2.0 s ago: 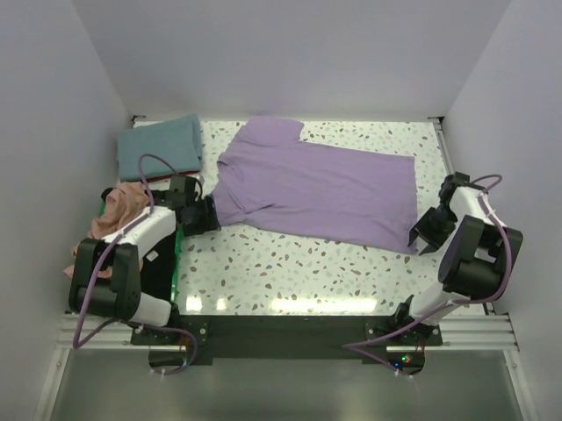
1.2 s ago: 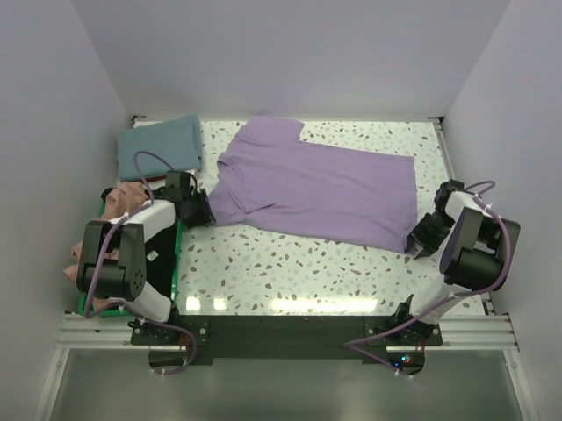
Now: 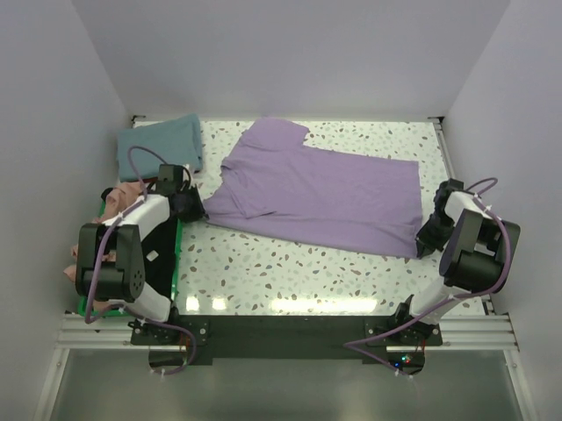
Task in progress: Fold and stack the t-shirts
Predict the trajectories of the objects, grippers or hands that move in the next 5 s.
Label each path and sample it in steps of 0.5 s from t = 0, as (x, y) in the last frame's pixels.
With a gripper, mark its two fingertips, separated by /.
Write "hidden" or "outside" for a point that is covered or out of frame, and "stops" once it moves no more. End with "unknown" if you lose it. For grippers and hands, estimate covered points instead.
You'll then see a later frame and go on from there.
robot's left gripper: (206, 217)/(206, 217) (189, 224)/(207, 219) (218, 214)/(235, 210) (227, 223)/(243, 219) stops
robot's right gripper: (422, 257)/(422, 257) (424, 244)/(435, 252) (415, 227)/(424, 233) (412, 231)/(418, 235) (414, 231)/(415, 232) (418, 223)/(418, 223) (420, 222)/(422, 223) (418, 219)/(423, 221) (413, 225)/(417, 228) stops

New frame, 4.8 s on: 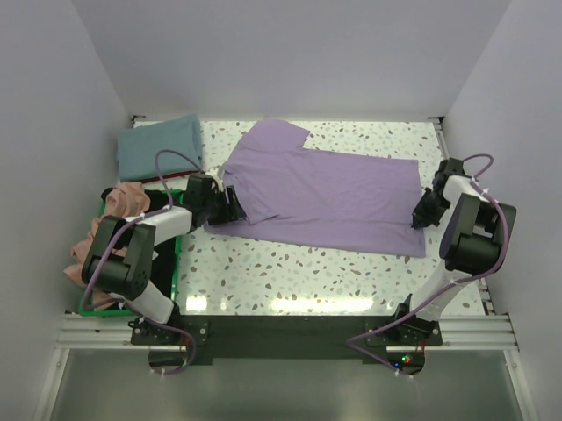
robot's left gripper: (229, 219)/(244, 216) (229, 219)/(244, 216) (229, 219)/(244, 216) (226, 226)/(242, 222) (230, 224)/(246, 220) (243, 224)/(255, 222) (247, 225)/(255, 224) (253, 220)/(253, 220) (262, 208)/(262, 208) (269, 201)/(269, 201) (272, 198)/(272, 198)
robot's right gripper: (415, 226)/(415, 226) (417, 220)/(417, 220) (420, 217)/(421, 218) (406, 204)/(411, 206) (364, 238)/(369, 240) stops

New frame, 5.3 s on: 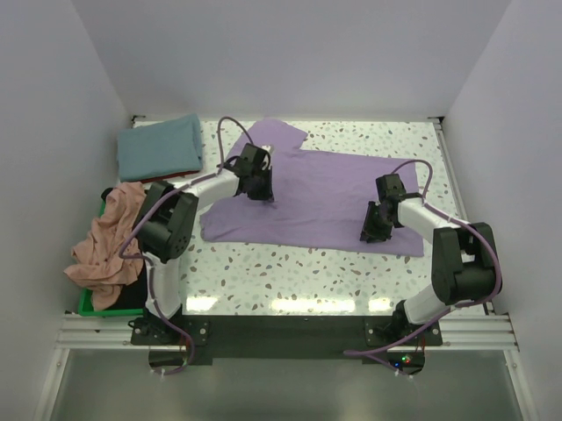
purple t-shirt: (311, 193) (311, 193) (311, 194) (310, 196) (306, 209) (301, 224) (301, 224) (301, 227) (301, 235) (301, 243) (300, 244)
robot's left gripper: (272, 199)/(273, 199) (266, 186)/(288, 183) (245, 216)/(271, 213) (239, 228)/(264, 226) (232, 246)/(257, 242) (224, 252)/(250, 247) (232, 240)/(258, 238) (230, 244)/(255, 242) (230, 257)/(254, 254) (232, 267)/(256, 263) (236, 232)/(263, 228)
robot's right gripper: (361, 239)/(366, 240) (361, 239)/(367, 240) (363, 232)/(368, 234) (362, 238)/(368, 240) (364, 258)/(369, 260) (365, 249)/(371, 252) (359, 248)/(365, 251) (360, 257)/(366, 260) (365, 269)/(370, 271) (368, 274)/(374, 277) (380, 219)/(387, 222)

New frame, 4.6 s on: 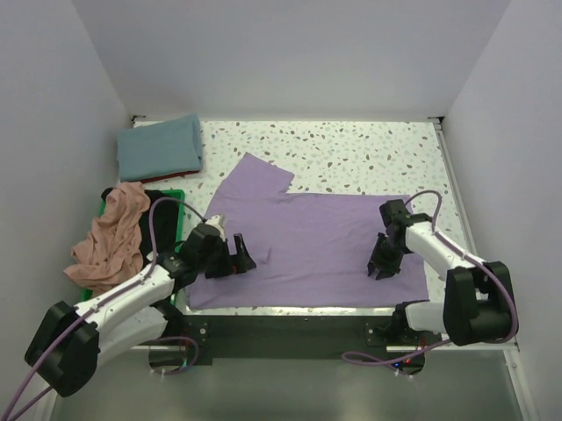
robot's left gripper: (230, 269)/(254, 265) (237, 219)/(263, 216) (233, 190)/(260, 187) (230, 204)/(257, 201) (230, 208)/(256, 205) (230, 207)/(256, 204) (232, 184)/(258, 182) (231, 157)/(251, 156) (238, 148)/(252, 148) (242, 153)/(251, 153) (249, 153)/(249, 153)
robot's right gripper: (370, 274)/(376, 277) (389, 208)/(395, 212) (401, 192)/(407, 195) (409, 196)/(415, 199) (409, 192)/(414, 196) (407, 194)/(412, 197) (410, 196)/(410, 196) stops

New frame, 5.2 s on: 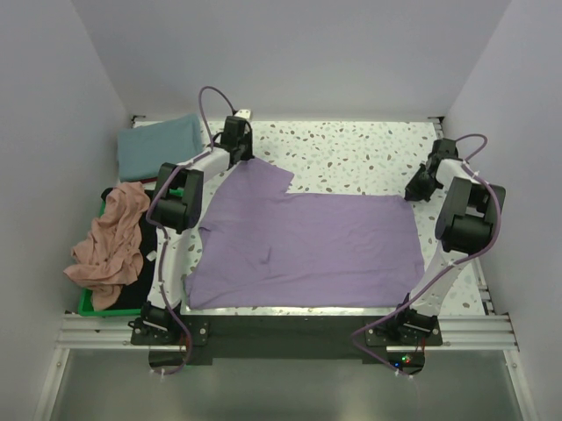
purple t-shirt: (300, 244) (302, 239) (305, 226) (305, 229) (304, 235) (303, 246) (301, 248) stops
robot's left gripper: (250, 152)/(250, 152) (252, 140)/(252, 140) (249, 120)/(249, 120) (242, 146)/(242, 146) (226, 175)/(226, 175) (209, 201)/(209, 201) (206, 214)/(206, 214) (204, 231)/(204, 231) (188, 243)/(205, 235) (219, 231)/(237, 228) (234, 223)/(251, 221)
robot's right gripper: (406, 199)/(406, 199) (412, 189)/(412, 189) (411, 183)/(411, 183) (406, 195)/(406, 195) (411, 204)/(411, 204) (418, 219)/(418, 219) (418, 234)/(418, 234) (417, 250)/(417, 250) (417, 243)/(426, 251) (383, 243)/(394, 250) (381, 250)/(392, 256)

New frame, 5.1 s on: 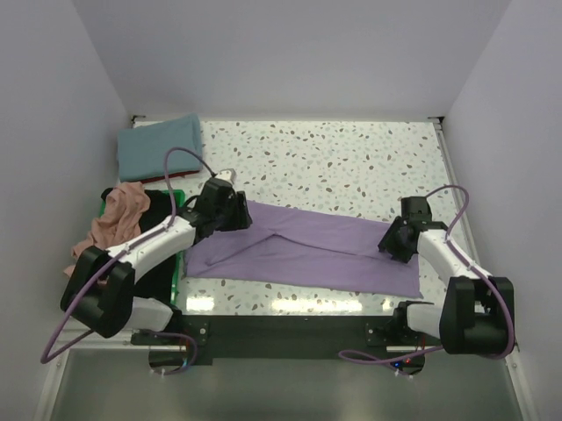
purple t-shirt: (299, 249) (299, 249) (299, 249) (299, 249) (299, 249) (299, 249) (299, 249) (299, 249) (299, 249) (304, 245) (309, 241)
robot's left gripper: (235, 222)/(251, 221) (247, 218)/(258, 218) (248, 221)/(257, 221) (254, 223)/(254, 223) (258, 232)/(258, 232) (258, 245)/(261, 245) (267, 256)/(277, 256) (256, 250)/(269, 249) (231, 256)/(244, 253) (231, 250)/(244, 247) (249, 221)/(261, 221)

